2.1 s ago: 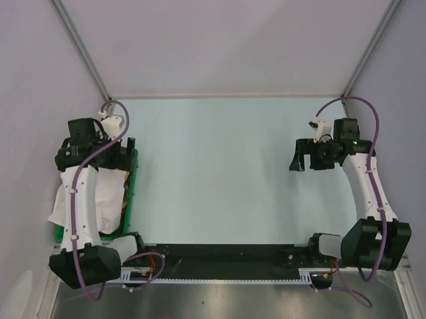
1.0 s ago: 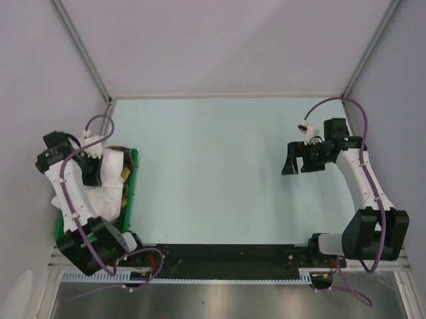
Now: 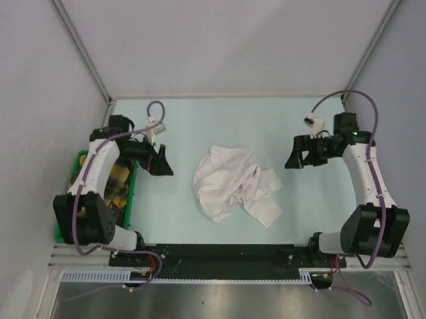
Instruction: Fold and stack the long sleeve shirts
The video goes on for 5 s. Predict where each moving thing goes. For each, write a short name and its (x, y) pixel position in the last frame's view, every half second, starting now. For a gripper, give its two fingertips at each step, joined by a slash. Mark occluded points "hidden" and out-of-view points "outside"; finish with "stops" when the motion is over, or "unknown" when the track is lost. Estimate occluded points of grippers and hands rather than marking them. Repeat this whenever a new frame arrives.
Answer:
white long sleeve shirt: (234, 183) (234, 183) (236, 175) (245, 160) (270, 139) (278, 139) (264, 155) (248, 155) (241, 173) (236, 188) (237, 188)
robot's left gripper: (164, 163)/(174, 173) (202, 192)/(208, 212) (206, 188)/(206, 188) (195, 147)/(195, 147) (192, 144)/(205, 160) (215, 143)/(225, 164) (234, 147)/(234, 147) (205, 170)/(205, 170) (200, 178)/(202, 192) (210, 148)/(214, 163) (216, 140)/(219, 152)
robot's right gripper: (286, 166)/(302, 164) (256, 186)/(269, 180) (259, 199)/(259, 199) (284, 146)/(284, 146) (289, 107)/(289, 107) (282, 88)/(282, 88) (286, 94)/(286, 94) (273, 80)/(273, 80) (301, 123)/(301, 123) (303, 171)/(303, 171) (305, 184)/(305, 184)

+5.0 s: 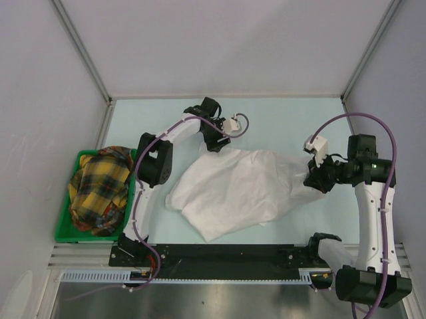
white long sleeve shirt: (236, 188) (234, 191) (227, 196) (228, 196) (228, 196) (228, 196) (228, 195) (228, 195) (228, 195) (231, 189) (238, 152)
robot's left gripper: (217, 139)/(219, 151) (205, 145)/(205, 145) (178, 177)/(180, 190) (180, 157)/(184, 173) (186, 153)/(188, 168) (187, 167)/(187, 167) (172, 159)/(177, 168) (189, 173)/(191, 184) (183, 179)/(183, 182) (171, 155)/(171, 155) (153, 105)/(153, 105)
robot's right gripper: (304, 182)/(304, 182) (301, 187)/(301, 187) (275, 213)/(277, 191) (280, 179)/(285, 161) (273, 180)/(273, 171) (283, 170)/(283, 170) (287, 176)/(287, 176) (287, 176)/(287, 176) (287, 176)/(287, 176) (308, 150)/(308, 150) (329, 91)/(329, 91)

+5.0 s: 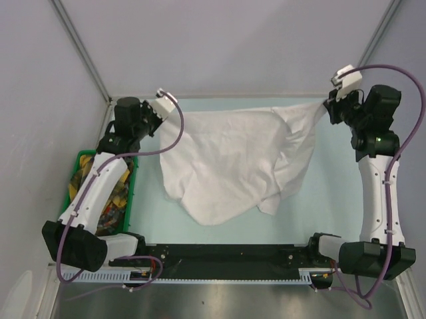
white long sleeve shirt: (236, 157) (263, 104) (276, 131) (240, 169) (233, 176) (234, 174) (234, 175) (240, 175) stops
robot's left gripper: (156, 115)/(156, 115) (135, 73)/(135, 73) (92, 73)/(92, 73) (157, 104)/(157, 104) (172, 120)/(173, 120) (160, 123)/(173, 135) (165, 145)/(177, 156) (164, 147)/(176, 157) (167, 145)/(177, 155) (170, 142)/(180, 153) (176, 144)/(184, 153)
robot's right gripper: (325, 101)/(325, 101) (366, 52)/(366, 52) outside (319, 84)/(319, 84) (283, 112)/(289, 108) (323, 122)/(333, 119) (307, 160)/(312, 162) (319, 163)/(319, 163) (309, 154)/(318, 153) (290, 175)/(300, 174) (291, 167)/(291, 167)

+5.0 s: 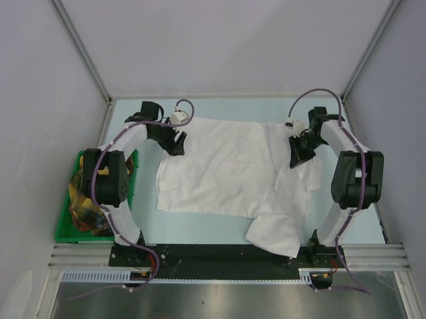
white long sleeve shirt: (240, 175) (240, 175) (240, 175) (240, 175) (240, 175) (240, 175) (240, 175) (240, 175) (242, 174) (245, 178) (245, 184)
robot's left gripper: (176, 144)/(184, 153) (185, 146)/(193, 157) (182, 131)/(192, 144) (183, 101)/(190, 115) (185, 108)/(189, 120) (187, 117)/(187, 121) (189, 119)/(189, 119) (186, 116)/(186, 116) (183, 128)/(183, 128) (178, 138)/(178, 138) (175, 155)/(175, 155)
robot's right gripper: (291, 167)/(291, 167) (242, 173)/(251, 164) (262, 180)/(273, 172) (268, 174)/(268, 174) (260, 174)/(273, 166) (266, 176)/(267, 176) (272, 165)/(272, 165) (290, 136)/(290, 136) (314, 125)/(314, 125) (332, 127)/(332, 127) (328, 155)/(328, 155)

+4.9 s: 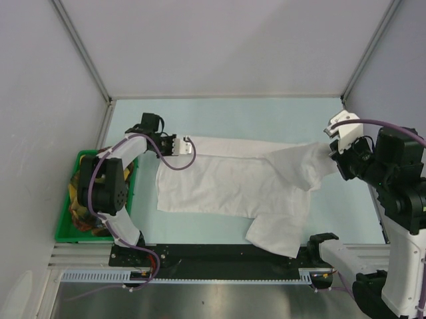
robot's left gripper: (175, 151)/(175, 151) (175, 152)/(175, 161) (184, 115)/(190, 141) (236, 145)/(235, 171) (247, 161)/(247, 161) (246, 137)/(246, 137) (231, 126)/(238, 136) (224, 138)/(224, 167) (235, 158)/(231, 184) (238, 194)/(238, 194) (257, 219)/(257, 219)
robot's right gripper: (331, 152)/(331, 152) (316, 154)/(316, 154) (264, 150)/(264, 150) (247, 159)/(247, 159) (252, 160)/(259, 140) (258, 151)/(271, 143) (253, 143)/(253, 143) (242, 166)/(242, 166) (241, 175)/(241, 175) (250, 180)/(252, 169) (289, 152)/(298, 146)

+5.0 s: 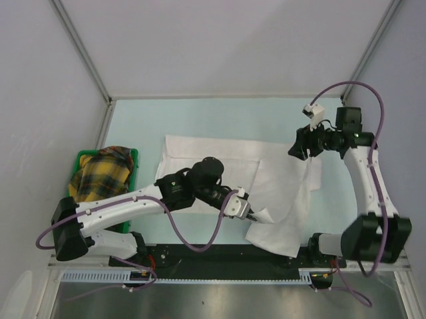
robot's left gripper: (257, 219)/(257, 219) (257, 207)/(257, 207) (258, 173)/(258, 173) (212, 143)/(212, 143) (192, 149)/(192, 149) (178, 154)/(188, 155) (172, 131)/(181, 141) (171, 135)/(176, 142) (173, 136)/(173, 136) (169, 129)/(169, 129) (157, 134)/(165, 142)
robot's right gripper: (289, 152)/(298, 146) (276, 154)/(279, 154) (259, 168)/(261, 168) (284, 149)/(289, 149) (288, 158)/(293, 158) (293, 145)/(302, 143) (301, 146)/(309, 140) (303, 146)/(303, 145) (302, 141)/(302, 141) (297, 133)/(298, 132) (307, 136)/(322, 128)

